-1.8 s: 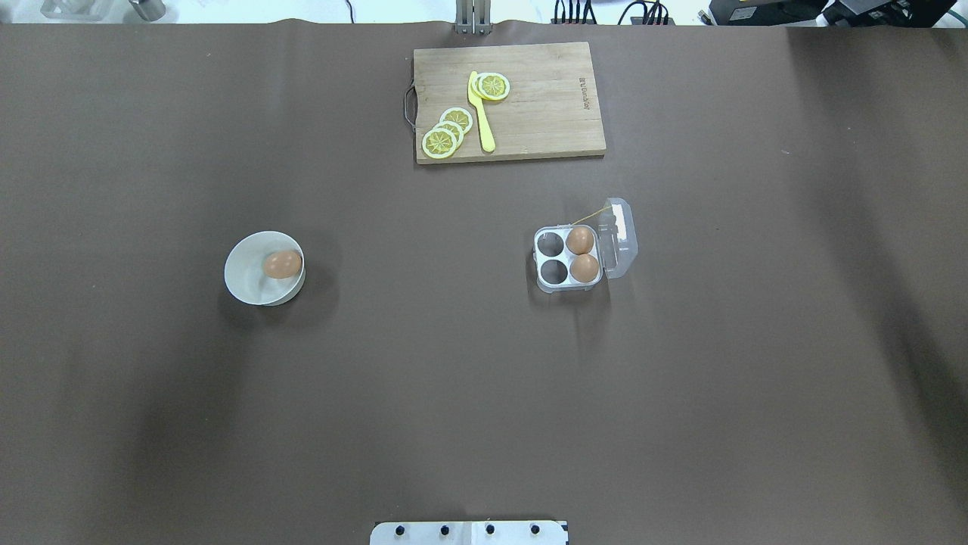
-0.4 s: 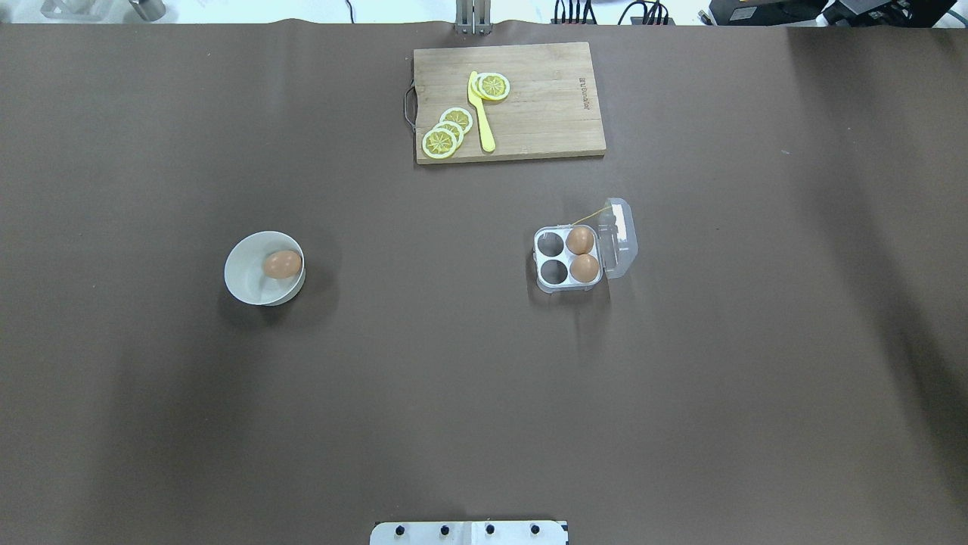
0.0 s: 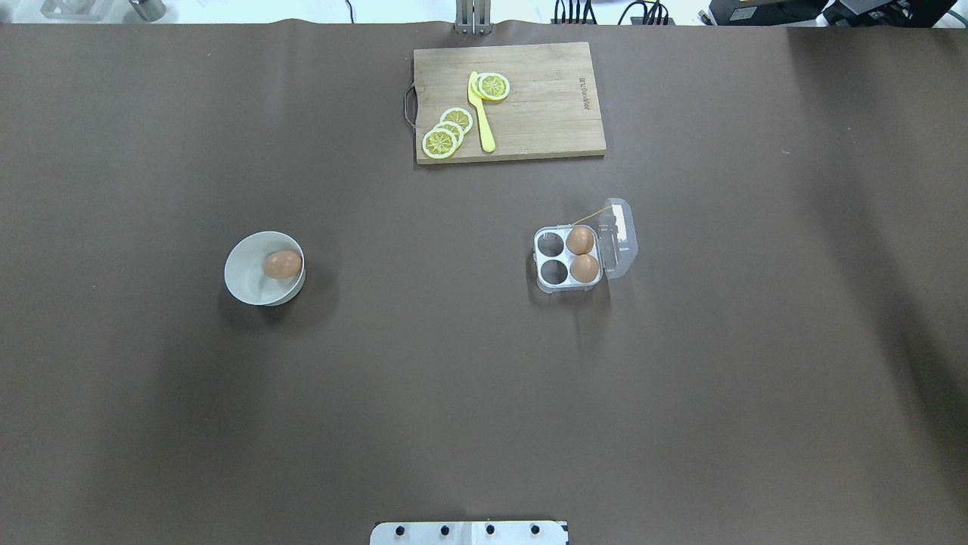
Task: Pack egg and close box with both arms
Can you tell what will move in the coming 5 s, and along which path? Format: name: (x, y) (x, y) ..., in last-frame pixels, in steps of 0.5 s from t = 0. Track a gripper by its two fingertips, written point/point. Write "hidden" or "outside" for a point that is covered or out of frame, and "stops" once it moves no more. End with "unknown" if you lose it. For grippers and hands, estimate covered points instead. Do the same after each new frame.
robot's left gripper: outside outside (47, 125)/(86, 156) (154, 141)/(188, 176) (209, 156)/(239, 189) (231, 178)/(255, 208) (235, 203)/(258, 234) (246, 228)/(267, 258) (254, 246)/(273, 274) (262, 252)/(279, 280) (268, 250)/(286, 278)

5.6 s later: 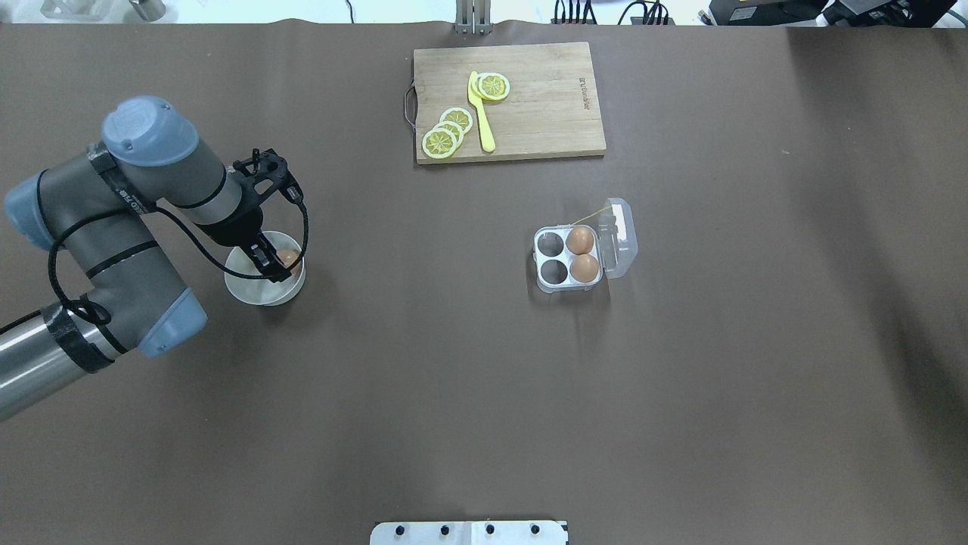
brown egg: (283, 262) (289, 257) (296, 253) (301, 251) stops
white bowl: (265, 268) (271, 264) (277, 259) stops
robot's left gripper: (269, 250)/(287, 277) (272, 250)/(288, 275) (277, 254)/(287, 270) (277, 249)/(291, 272) (283, 241)/(301, 269) (285, 241)/(302, 269) (289, 239)/(306, 267) (292, 240)/(308, 264) stops

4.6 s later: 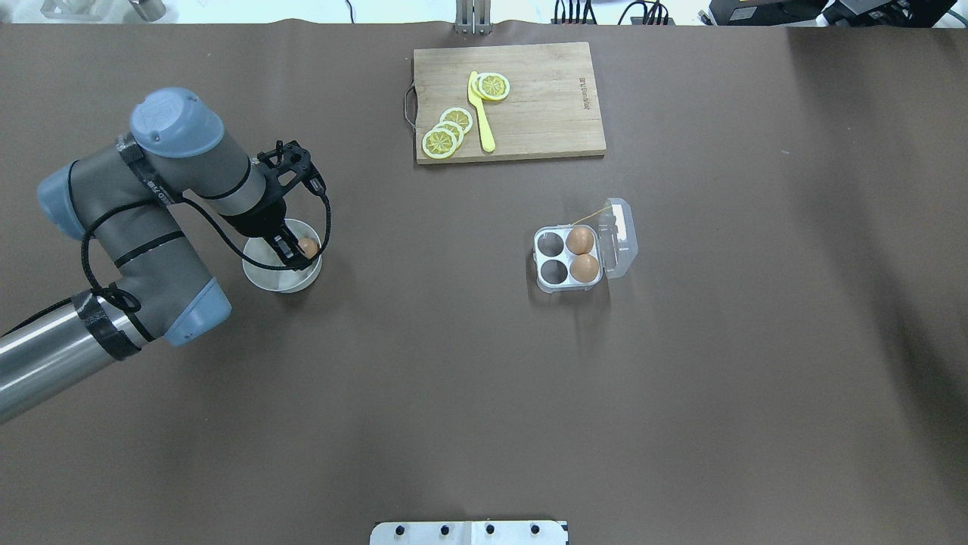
brown egg: (304, 248) (304, 248) (304, 246) (305, 233) (306, 216) (324, 196) (363, 174) (411, 177) (458, 203) (496, 220) (524, 228)
robot's left gripper: (294, 244)/(308, 266) (295, 246)/(307, 265) (296, 243)/(308, 263) (295, 233)/(307, 253) (296, 219)/(308, 239) (316, 195)/(329, 216) (354, 175)/(369, 195) (404, 177)/(421, 195) (448, 199)/(466, 218) (485, 219)/(503, 238) (518, 219)/(538, 238)

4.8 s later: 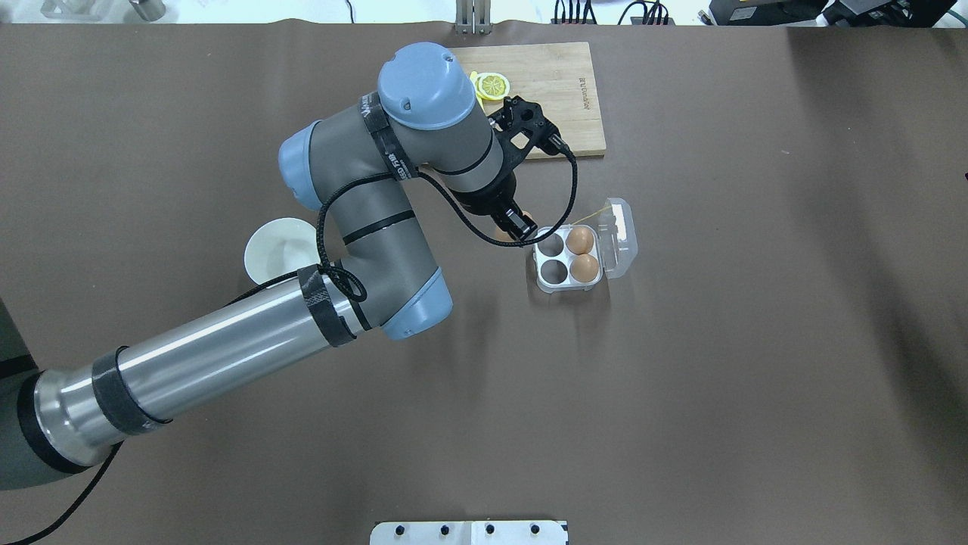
brown egg: (516, 229) (534, 227) (543, 237) (549, 253) (555, 270) stops
robot's left gripper: (503, 222)/(522, 241) (532, 215)/(551, 234) (540, 225)/(559, 245) (547, 243)/(566, 263) (554, 258)/(572, 278) (555, 256)/(574, 277) (551, 248)/(578, 278) (544, 222)/(581, 262) (484, 181)/(525, 219) (330, 136)/(372, 171) (189, 108)/(236, 145)
robot's right gripper: outside outside outside outside outside outside outside outside outside (958, 179)/outside (907, 168)/(934, 165)

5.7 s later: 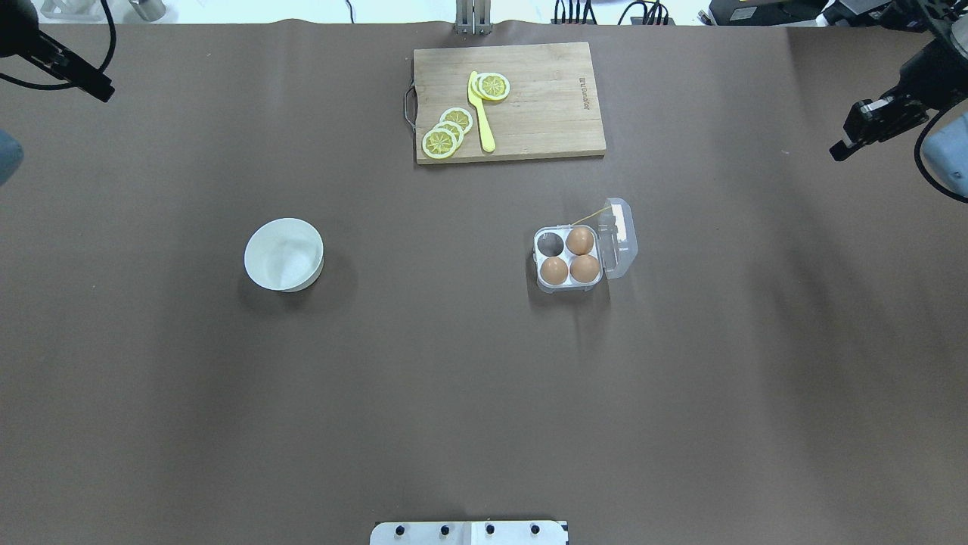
robot's left gripper: (55, 61)/(113, 96) outside/(43, 87) outside/(13, 74) outside/(6, 76) outside/(3, 75) outside/(2, 75) outside/(1, 75) outside/(1, 75) outside/(1, 77) outside outside
robot's right gripper: (842, 157)/(844, 156) (793, 175)/(793, 175) (725, 202)/(725, 202) (675, 204)/(675, 204) (650, 214)/(650, 214) (630, 227)/(630, 227) (603, 217)/(603, 217) (584, 200)/(584, 200) (634, 141)/(649, 143) (734, 96)/(766, 96) (844, 72)/(894, 69)

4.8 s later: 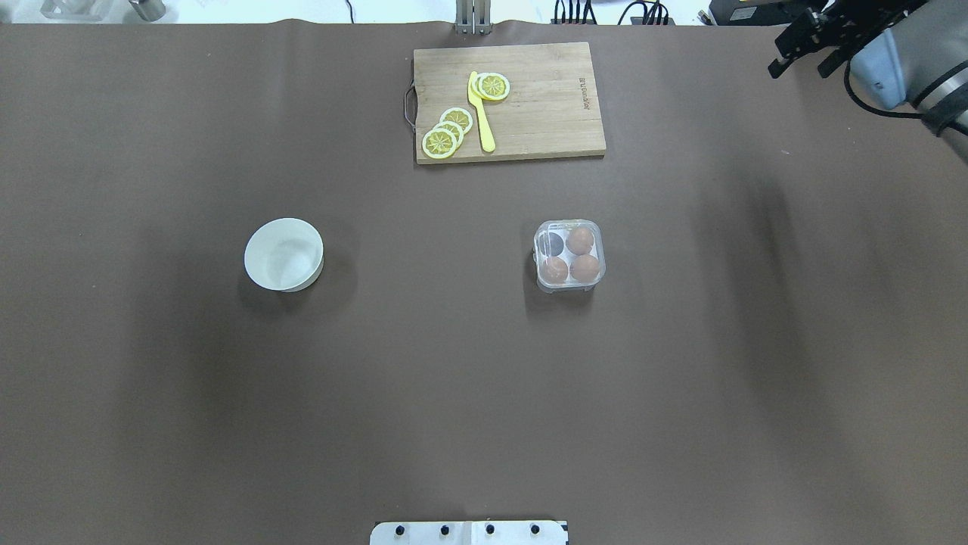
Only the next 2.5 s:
robot's right gripper: (789, 74)/(835, 73) (901, 81)/(954, 74) (966, 105)/outside outside outside outside

